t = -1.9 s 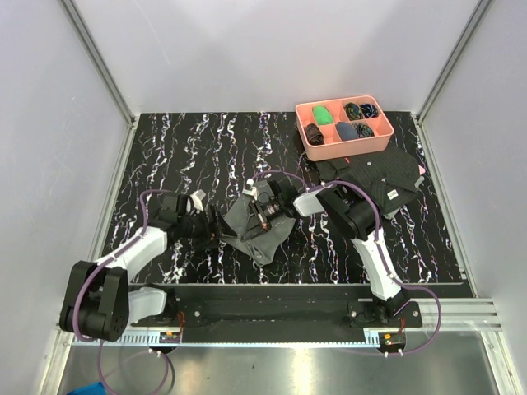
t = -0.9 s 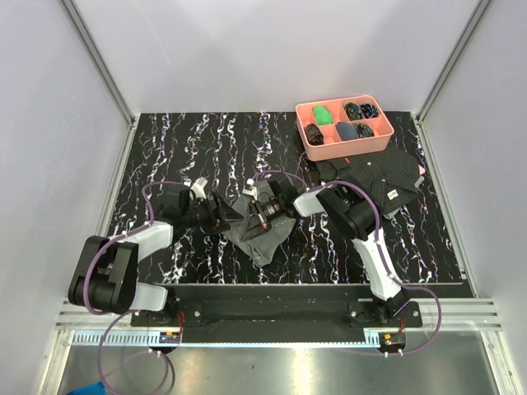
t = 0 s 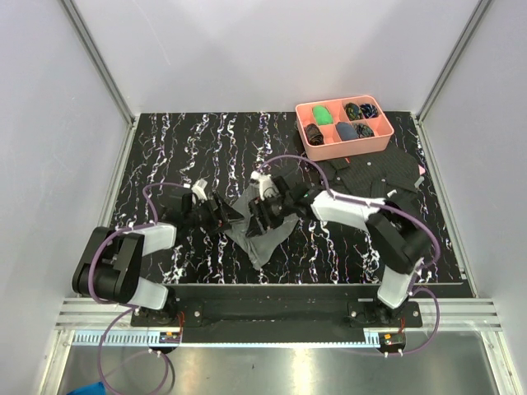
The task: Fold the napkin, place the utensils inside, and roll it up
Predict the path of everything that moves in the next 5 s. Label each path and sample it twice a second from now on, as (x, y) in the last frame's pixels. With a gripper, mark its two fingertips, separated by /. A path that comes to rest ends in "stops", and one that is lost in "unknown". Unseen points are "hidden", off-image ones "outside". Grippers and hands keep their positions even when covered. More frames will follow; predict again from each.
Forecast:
robot's left gripper: (231, 226)/(243, 217) (231, 226)/(243, 217) (230, 226)/(243, 217) (228, 226)/(242, 217) (229, 224)/(243, 215) (229, 224)/(243, 215) (229, 224)/(243, 215) (221, 222)/(238, 212) (205, 231)/(223, 222) (212, 228)/(227, 221) (219, 232)/(230, 227)
robot's right gripper: (246, 237)/(257, 231) (247, 267)/(261, 251) (256, 257)/(257, 256) (255, 256)/(256, 255) (250, 257)/(256, 253) (241, 241)/(253, 231) (243, 244)/(251, 236) (246, 241)/(247, 239) (247, 247)/(248, 246) (251, 251)/(251, 250) (252, 251)/(252, 251)

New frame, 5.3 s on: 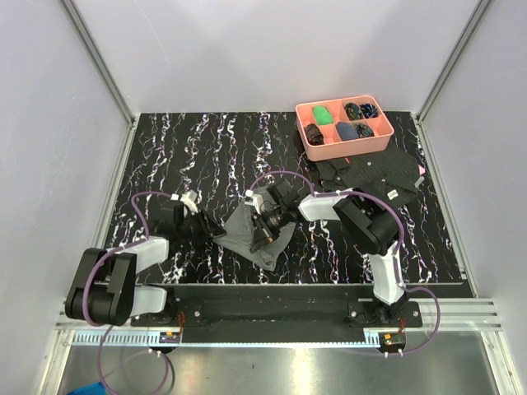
robot's left gripper: (222, 234)/(226, 232) (225, 234)/(225, 234) (224, 234)/(224, 234) (225, 234)/(225, 234) (207, 232)/(224, 221) (208, 242)/(224, 232) (216, 240)/(229, 233) (224, 246)/(232, 242) (229, 247)/(229, 247) stops
robot's right gripper: (253, 251)/(253, 251) (251, 250)/(256, 246) (235, 255)/(245, 238) (240, 251)/(248, 234) (241, 248)/(243, 244) (245, 255)/(247, 253) (245, 258)/(246, 256) (245, 257)/(246, 256) (242, 260)/(247, 254) (241, 257)/(249, 249) (244, 238)/(255, 224)

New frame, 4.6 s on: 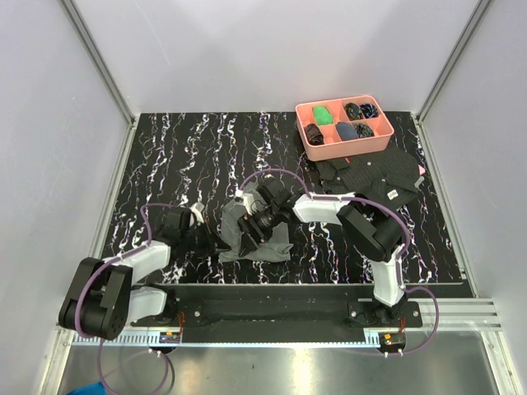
robot's left gripper: (230, 248)/(230, 248) (231, 248)/(231, 248) (231, 249)/(231, 249) (231, 248)/(231, 248) (213, 239)/(225, 232) (206, 242)/(223, 232) (215, 245)/(229, 236) (223, 249)/(226, 247) stops
robot's right gripper: (241, 256)/(249, 247) (242, 240)/(253, 224) (247, 261)/(255, 244) (252, 262)/(258, 249) (249, 256)/(251, 252) (249, 260)/(250, 258) (250, 265)/(251, 265) (250, 264)/(251, 264) (246, 254)/(255, 250) (246, 274)/(253, 254) (247, 263)/(250, 254)

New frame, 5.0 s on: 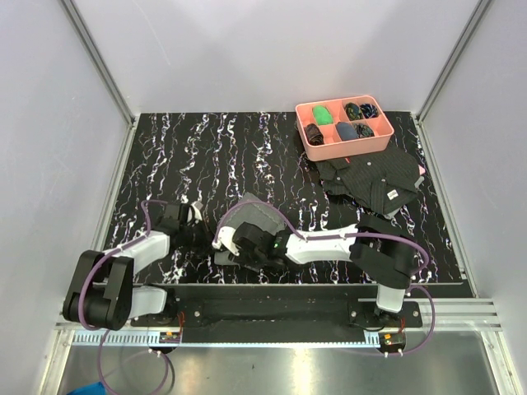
grey cloth napkin: (251, 235) (251, 236) (252, 239) (252, 240) (253, 240) (253, 240) (253, 240) (252, 239) (252, 242) stops
robot's left gripper: (226, 249)/(226, 249) (209, 236)/(223, 228) (208, 235)/(221, 229) (217, 241)/(227, 236) (225, 245)/(225, 245) (225, 245)/(225, 245) (225, 244)/(225, 244) (224, 244)/(226, 242) (207, 235)/(220, 228) (210, 244)/(224, 235) (220, 247)/(224, 244)
robot's right gripper: (247, 263)/(250, 254) (245, 261)/(247, 257) (245, 262)/(246, 260) (247, 262)/(247, 262) (245, 261)/(249, 260) (245, 252)/(255, 237) (246, 265)/(254, 247) (247, 263)/(250, 255) (245, 260)/(247, 256) (248, 265)/(249, 264) (248, 264)/(249, 264)

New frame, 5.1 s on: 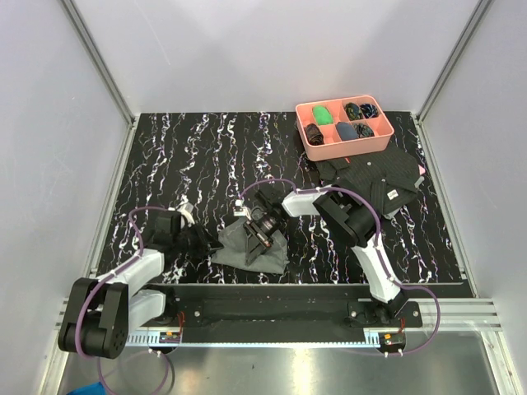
grey cloth napkin: (251, 245) (253, 244) (253, 244) (253, 244) (253, 244) (255, 244) (257, 243) (258, 243) (259, 242) stops
robot's left gripper: (221, 247)/(223, 246) (223, 246)/(223, 246) (224, 246)/(224, 246) (224, 246)/(224, 246) (211, 240)/(220, 234) (214, 244)/(223, 239) (218, 247)/(227, 242) (220, 246)/(227, 242) (225, 243)/(225, 243) (227, 243)/(227, 243) (229, 241)/(229, 241)
robot's right gripper: (249, 264)/(250, 264) (243, 246)/(253, 236) (240, 274)/(247, 251) (244, 265)/(246, 256) (244, 264)/(246, 259) (247, 262)/(248, 260) (249, 258)/(250, 257) (250, 256)/(250, 257) (247, 253)/(251, 255) (247, 237)/(258, 229) (244, 256)/(251, 240)

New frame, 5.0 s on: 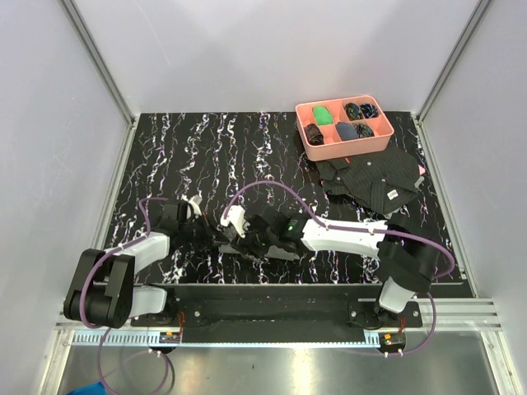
robot's left gripper: (229, 241)/(229, 241) (229, 241)/(229, 241) (223, 239)/(229, 235) (213, 231)/(225, 225) (220, 234)/(228, 231) (227, 237)/(227, 236) (228, 237)/(228, 237) (229, 235)/(229, 235) (229, 232)/(229, 232) (215, 224)/(230, 217) (207, 231)/(224, 224)
robot's right gripper: (243, 257)/(250, 240) (248, 256)/(254, 241) (249, 252)/(252, 246) (249, 253)/(250, 250) (249, 257)/(250, 256) (248, 258)/(250, 256) (248, 246)/(258, 238) (250, 257)/(259, 239) (252, 255)/(261, 237) (252, 243)/(255, 237) (249, 244)/(251, 242)

